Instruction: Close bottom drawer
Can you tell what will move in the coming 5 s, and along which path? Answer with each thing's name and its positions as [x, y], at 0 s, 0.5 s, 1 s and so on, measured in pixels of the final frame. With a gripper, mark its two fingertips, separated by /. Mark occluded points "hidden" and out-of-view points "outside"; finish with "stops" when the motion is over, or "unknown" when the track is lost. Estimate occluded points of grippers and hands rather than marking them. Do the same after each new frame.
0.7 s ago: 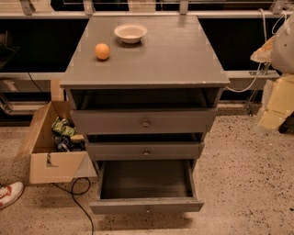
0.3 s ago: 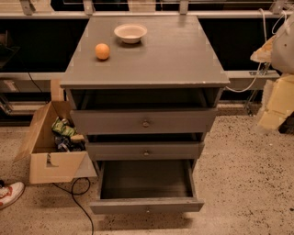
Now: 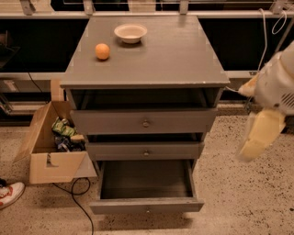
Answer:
robot gripper with yellow fingers: [239, 91]/[242, 158] [232, 115]/[230, 179] [217, 135]/[215, 194] [199, 152]/[199, 208] [181, 168]/[183, 221] [181, 170]/[185, 223] [182, 176]/[188, 226] [183, 185]/[191, 231] [184, 193]/[194, 233] [184, 195]/[194, 233] [181, 202]/[191, 233]

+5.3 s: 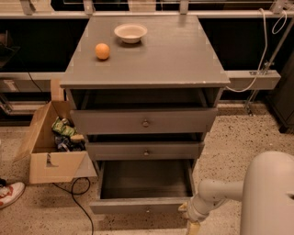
gray drawer with small knob: [147, 185] [147, 185] [147, 185] [147, 185] [147, 183] [147, 181] [147, 180] [147, 176] [146, 171] [146, 165] [147, 159]
robot gripper with yellow fingers: [179, 209]/[188, 233] [179, 213]/[180, 228] [175, 216]/[174, 226] [166, 213]/[166, 220] [160, 208]/[160, 213] [161, 205]/[161, 210] [161, 202]/[162, 207] [161, 197]/[162, 201] [161, 190]/[161, 193] [160, 182]/[160, 185] [158, 174]/[159, 177]

